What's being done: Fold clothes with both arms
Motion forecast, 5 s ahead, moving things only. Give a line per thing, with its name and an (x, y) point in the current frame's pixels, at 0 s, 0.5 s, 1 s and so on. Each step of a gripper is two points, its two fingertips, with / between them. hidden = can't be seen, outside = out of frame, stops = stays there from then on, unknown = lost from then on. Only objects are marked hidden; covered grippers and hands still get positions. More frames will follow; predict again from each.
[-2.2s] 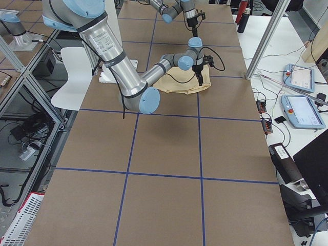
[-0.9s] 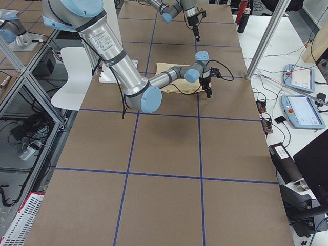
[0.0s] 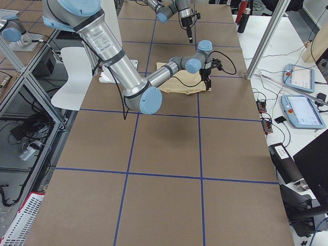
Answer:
robot's left gripper: (192, 41)/(192, 43) (175, 50)/(177, 50) (165, 56)/(167, 56) (160, 62)/(162, 63) (158, 63)/(159, 65) (157, 64)/(159, 66) stops
robot's right gripper: (203, 81)/(207, 90) (194, 73)/(195, 83) (184, 69)/(184, 79) (182, 68)/(181, 79) (182, 68)/(181, 79) (182, 68)/(181, 79) (182, 68)/(181, 79) (181, 68)/(181, 78) (180, 68)/(179, 79) (174, 69)/(170, 78) (163, 74)/(157, 82)

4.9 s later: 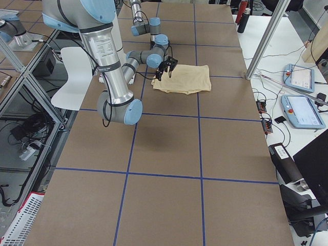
robot's left gripper: (158, 66)/(158, 66) (158, 66)/(158, 66) (158, 66)/(159, 66) (158, 66)/(159, 66) (158, 66)/(159, 66) (159, 66)/(159, 66) (159, 66)/(159, 66) (159, 64)/(159, 64) (153, 61)/(153, 61) (150, 60)/(150, 60) (160, 56)/(160, 56)
robot's right gripper: (165, 73)/(159, 81) (158, 78)/(152, 85) (158, 80)/(153, 87) (158, 81)/(153, 88) (158, 82)/(153, 88) (157, 84)/(155, 87) (157, 84)/(157, 84) (160, 77)/(160, 77) (157, 74)/(157, 75) (154, 76)/(154, 77) (168, 76)/(168, 76)

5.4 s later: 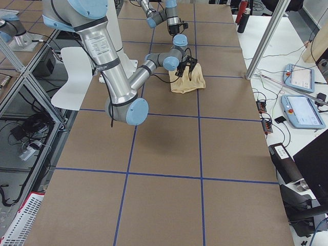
robot's left gripper: (178, 52)/(178, 52) (194, 58)/(194, 58) (196, 59)/(196, 59) (197, 60)/(197, 60) (198, 58)/(200, 58) (199, 47)/(203, 48) (200, 38)/(202, 40) stops
robot's right gripper: (182, 76)/(182, 77) (195, 78)/(195, 78) (199, 82)/(199, 82) (200, 78)/(199, 78) (203, 74)/(201, 77) (205, 66)/(203, 76) (195, 64)/(194, 74) (190, 70)/(192, 78) (199, 72)/(201, 79) (206, 76)/(207, 83) (208, 66)/(210, 74)

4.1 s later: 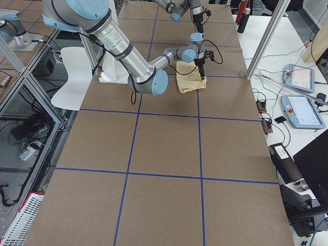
robot's left gripper: (200, 36)/(202, 38) (200, 36)/(202, 38) (200, 36)/(202, 38) (200, 36)/(202, 38) (200, 36)/(202, 38) (200, 36)/(202, 38) (200, 36)/(202, 38) (203, 32)/(204, 35) (204, 22)/(205, 25) (203, 14)/(203, 18) (202, 10)/(202, 14)
robot's right gripper: (200, 72)/(202, 79) (206, 76)/(208, 83) (208, 64)/(210, 72) (200, 65)/(201, 73) (197, 69)/(199, 77) (200, 69)/(202, 77) (202, 67)/(205, 75) (205, 64)/(208, 72) (211, 66)/(212, 74) (220, 82)/(221, 92) (223, 115)/(224, 126)

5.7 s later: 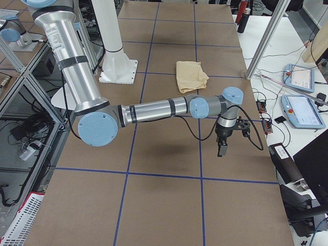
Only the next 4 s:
robot's left gripper: outside/(196, 3) outside outside outside stops
robot's right gripper: (218, 142)/(219, 156) (204, 141)/(204, 157) (189, 141)/(189, 158) (181, 149)/(180, 166) (180, 150)/(179, 167) stops

